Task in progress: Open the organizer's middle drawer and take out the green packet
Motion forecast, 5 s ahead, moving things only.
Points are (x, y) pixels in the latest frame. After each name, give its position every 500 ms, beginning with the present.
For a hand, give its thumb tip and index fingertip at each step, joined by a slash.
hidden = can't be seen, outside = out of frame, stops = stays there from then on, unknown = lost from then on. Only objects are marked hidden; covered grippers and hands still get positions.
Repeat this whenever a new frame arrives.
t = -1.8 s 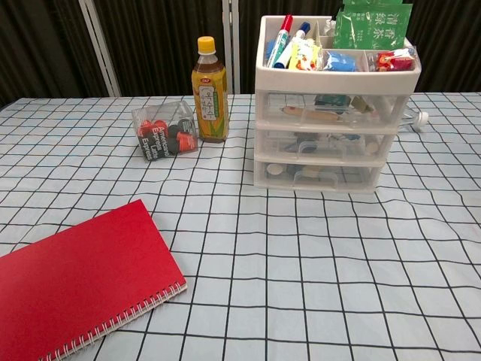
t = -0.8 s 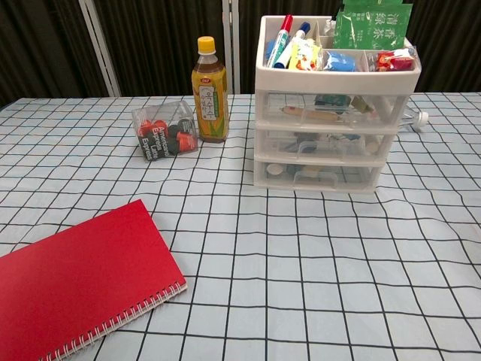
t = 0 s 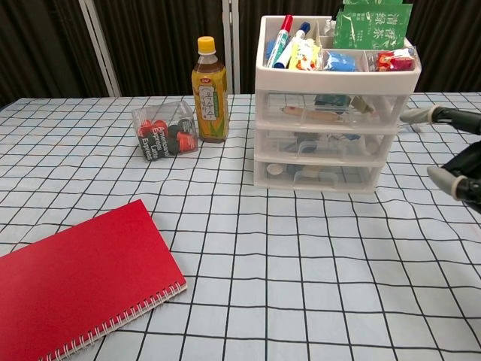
white plastic drawer organizer: (329, 104) (329, 104) (329, 104) (329, 104) (329, 104) (328, 104) (318, 106) (314, 109) (311, 112) stops
clear plastic drawer: (331, 105) (331, 105) (331, 105) (331, 105) (331, 105) (329, 105) (319, 108) (315, 113) (312, 117) stops
green packet-like toy tank: (332, 102) (332, 102) (332, 102) (332, 102) (332, 102) (331, 101) (322, 103) (317, 109) (314, 114) stops
robot hand: (429, 170)/(401, 117) (374, 170)/(360, 125) (337, 167)/(331, 125) (319, 164)/(316, 123) (311, 159)/(310, 120) (304, 154)/(302, 119) (298, 147)/(290, 120) (296, 156)/(283, 130) (296, 163)/(281, 136) (301, 166)/(292, 131) (296, 168)/(288, 135)

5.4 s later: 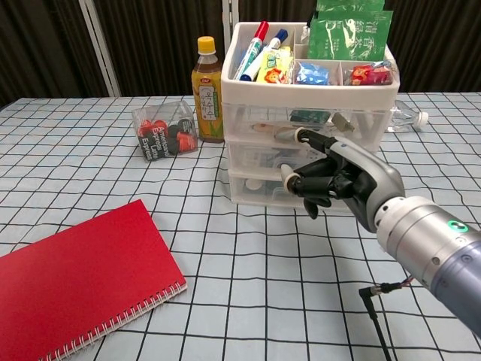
clear plastic drawer: (306, 120) (307, 127) (308, 134) (308, 134) (308, 134) (308, 134) (308, 136) (311, 144) (318, 152) (326, 160) (331, 166)
green packet-like toy tank: (310, 117) (311, 124) (311, 130) (311, 130) (311, 130) (311, 130) (312, 133) (315, 140) (323, 148) (329, 156) (334, 165)
robot hand: (284, 165)/(276, 135) (291, 183)/(276, 154) (306, 201)/(282, 172) (329, 185)/(302, 145) (363, 163)/(334, 106) (360, 156)/(331, 111) (356, 152)/(327, 133) (360, 149)/(335, 149) (373, 156)/(348, 159) (393, 171)/(367, 174) (409, 169)/(383, 177)

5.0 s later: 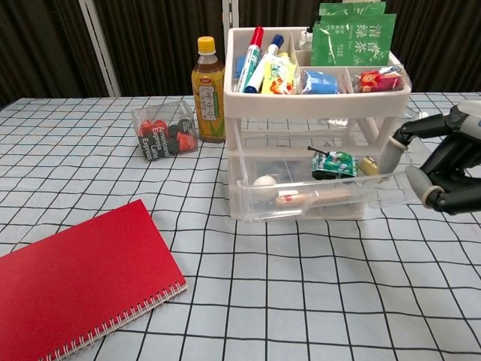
clear plastic drawer: (331, 166) (340, 172) (341, 176) (343, 178) stops
green packet-like toy tank: (334, 165) (344, 168) (345, 173) (347, 175) stops
robot hand: (409, 169)/(383, 177) (422, 165)/(397, 177) (422, 168)/(399, 180) (427, 174)/(403, 185) (425, 184)/(402, 182) (433, 178)/(393, 124) (444, 124)/(416, 93) (389, 161)/(375, 137) (363, 162)/(348, 136) (374, 167)/(356, 139) (378, 174)/(359, 146)

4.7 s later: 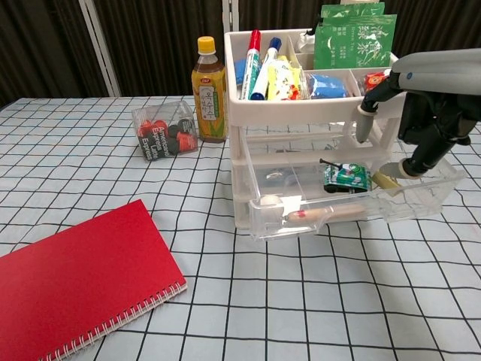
green packet-like toy tank: (347, 178) (347, 179) (346, 179) (345, 180) (344, 178) (340, 175) (344, 164) (362, 133) (391, 88) (459, 24) hidden
robot hand: (380, 169)/(362, 141) (377, 178)/(357, 149) (369, 183)/(351, 155) (360, 188)/(344, 160) (356, 190)/(344, 164) (351, 188)/(343, 162) (354, 177)/(346, 151) (373, 147)/(365, 120) (402, 104)/(395, 75) (472, 42)/(464, 11) outside

